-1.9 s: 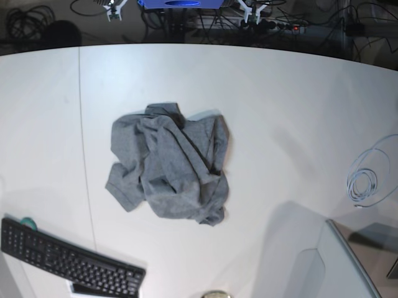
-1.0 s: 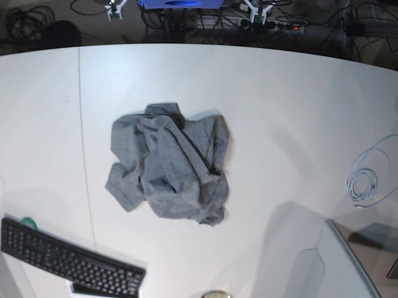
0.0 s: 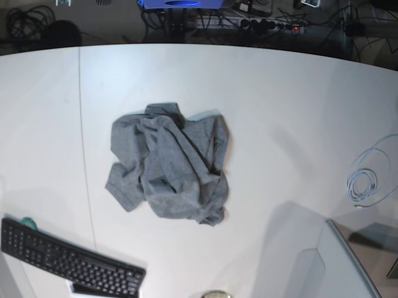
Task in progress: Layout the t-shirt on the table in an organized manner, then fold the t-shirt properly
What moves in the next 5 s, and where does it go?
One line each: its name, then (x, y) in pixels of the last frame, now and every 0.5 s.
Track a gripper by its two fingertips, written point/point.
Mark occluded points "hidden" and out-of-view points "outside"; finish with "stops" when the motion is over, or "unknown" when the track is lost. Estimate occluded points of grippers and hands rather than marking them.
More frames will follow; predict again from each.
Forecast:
grey t-shirt: (169, 164) (169, 164) (169, 164) (169, 164) (169, 164) (174, 163) (180, 163) (180, 163) (180, 163) (175, 166) (144, 164)
robot's left gripper: (299, 8)/(299, 8) (280, 104)/(280, 104) (259, 166)/(248, 169) (225, 172)/(215, 176) (209, 178)/(200, 182) (229, 185)/(229, 185) (337, 151)/(337, 151) (345, 120)/(344, 120) (339, 105)/(339, 105) (340, 111)/(340, 111) (268, 149)/(268, 149)
robot's right gripper: outside (54, 37)/(54, 37) (53, 54)/(53, 54) (55, 63)/(54, 63) (46, 94)/(46, 94) (47, 115)/(47, 115) (107, 174)/(107, 174) (149, 176)/(115, 184) (135, 174)/(125, 175) (98, 202)/(97, 202) (59, 212)/(58, 212)

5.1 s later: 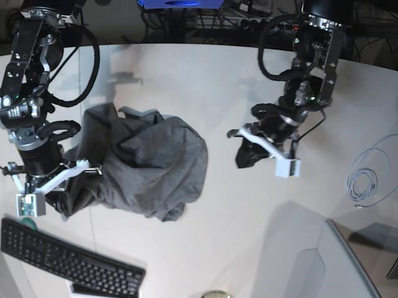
grey t-shirt: (137, 163) (137, 164) (137, 164) (159, 186) (154, 183) (154, 183) (154, 183) (154, 183) (154, 183) (163, 181) (187, 175)
robot's left gripper: (239, 163)/(239, 163) (131, 149)/(121, 144) (108, 131)/(101, 123) (220, 161)/(211, 157) (220, 149)/(210, 144) (187, 160)/(179, 149) (190, 181)/(172, 159) (199, 185)/(181, 166) (197, 187)/(181, 169) (237, 192)/(236, 192) (322, 167)/(321, 167)
robot's right gripper: (64, 215)/(63, 215) (67, 210)/(67, 210) (68, 209)/(67, 209) (69, 202)/(68, 202) (78, 183)/(77, 183) (78, 182)/(77, 182) (78, 182)/(77, 182) (78, 183)/(77, 183) (79, 181)/(78, 181) (83, 173)/(82, 173) (86, 156)/(85, 156)

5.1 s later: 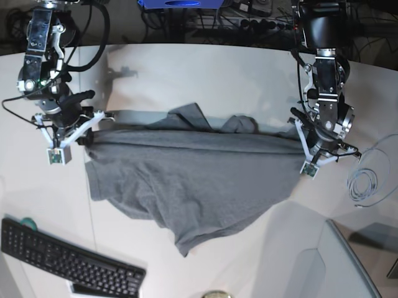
grey t-shirt: (193, 174) (222, 164) (223, 164) (225, 164) (227, 163) (220, 162) (201, 159) (188, 157) (184, 158) stops
robot's left gripper: (322, 153)/(321, 153) (335, 115)/(334, 114) (353, 135)/(338, 128) (320, 139)/(302, 132) (261, 108)/(261, 108) (253, 87)/(253, 87) (300, 133)/(300, 133) (254, 168)/(254, 168) (205, 203)/(205, 202) (233, 179)/(233, 179) (244, 109)/(244, 109)
robot's right gripper: (85, 148)/(85, 148) (75, 137)/(75, 137) (109, 181)/(100, 182) (125, 191)/(106, 193) (128, 179)/(110, 180) (129, 173)/(127, 173) (90, 164)/(88, 164) (89, 130)/(87, 131) (146, 105)/(144, 106) (123, 123)/(121, 124) (106, 129)/(104, 130)

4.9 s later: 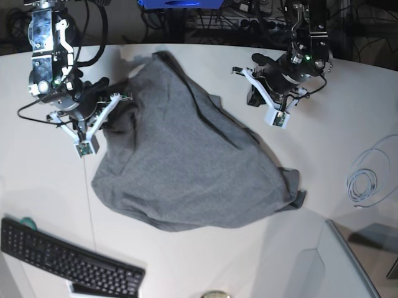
grey t-shirt: (181, 158) (181, 158) (181, 158) (202, 157) (233, 148) (238, 138) (224, 132) (221, 131) (221, 131) (221, 133) (194, 179)
robot's left gripper: (248, 104)/(248, 104) (249, 97)/(229, 93) (218, 108)/(199, 103) (232, 115)/(230, 115) (334, 139)/(333, 138) (329, 98)/(328, 98) (355, 95)/(355, 95) (360, 87)/(336, 88) (339, 80)/(317, 83) (321, 91)/(320, 92) (304, 181)/(303, 181)
robot's right gripper: (106, 129)/(104, 130) (106, 129)/(104, 129) (106, 129)/(104, 129) (100, 133)/(98, 133) (147, 132)/(145, 132) (147, 92)/(145, 93) (114, 98)/(112, 98) (115, 98)/(113, 98) (115, 98)/(113, 99) (115, 102)/(113, 102) (93, 159)/(92, 159)

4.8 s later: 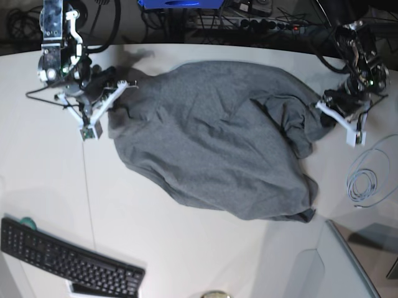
grey t-shirt: (219, 137) (155, 243) (147, 206) (142, 170) stops
robot's left gripper: (324, 124)/(323, 124) (260, 282)/(259, 282) (279, 286)/(277, 286) (285, 140)/(284, 140) (289, 127)/(281, 127) (323, 140)/(304, 141) (301, 164)/(273, 165) (274, 163)/(274, 163) (280, 136)/(280, 136) (314, 158)/(299, 159) (290, 158)/(282, 158)
robot's right gripper: (112, 112)/(110, 112) (41, 254)/(39, 253) (0, 225)/outside (64, 114)/(62, 113) (66, 110)/(64, 110) (67, 107)/(65, 106) (67, 108)/(65, 107) (67, 108)/(65, 107) (65, 110)/(64, 110) stops

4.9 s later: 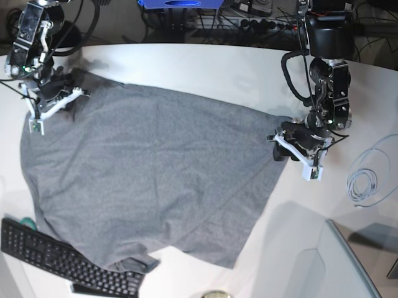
grey t-shirt: (142, 169) (142, 169) (146, 166) (153, 158) (155, 155) (156, 153) (157, 151) stops
robot's left gripper: (292, 158)/(278, 158) (286, 152)/(286, 152) (290, 109)/(290, 109) (313, 84)/(313, 84) (311, 82)/(310, 82) (313, 87)/(312, 87) (313, 86)/(312, 86) (313, 85)/(313, 85) (348, 62)/(333, 64) (324, 68)/(294, 71) (313, 77)/(285, 80)
robot's right gripper: (66, 111)/(65, 111) (67, 111)/(65, 111) (67, 110)/(65, 109) (63, 110)/(61, 109) (83, 79)/(75, 74) (32, 117)/(19, 104) (59, 106)/(46, 95) (62, 97)/(61, 96) stops

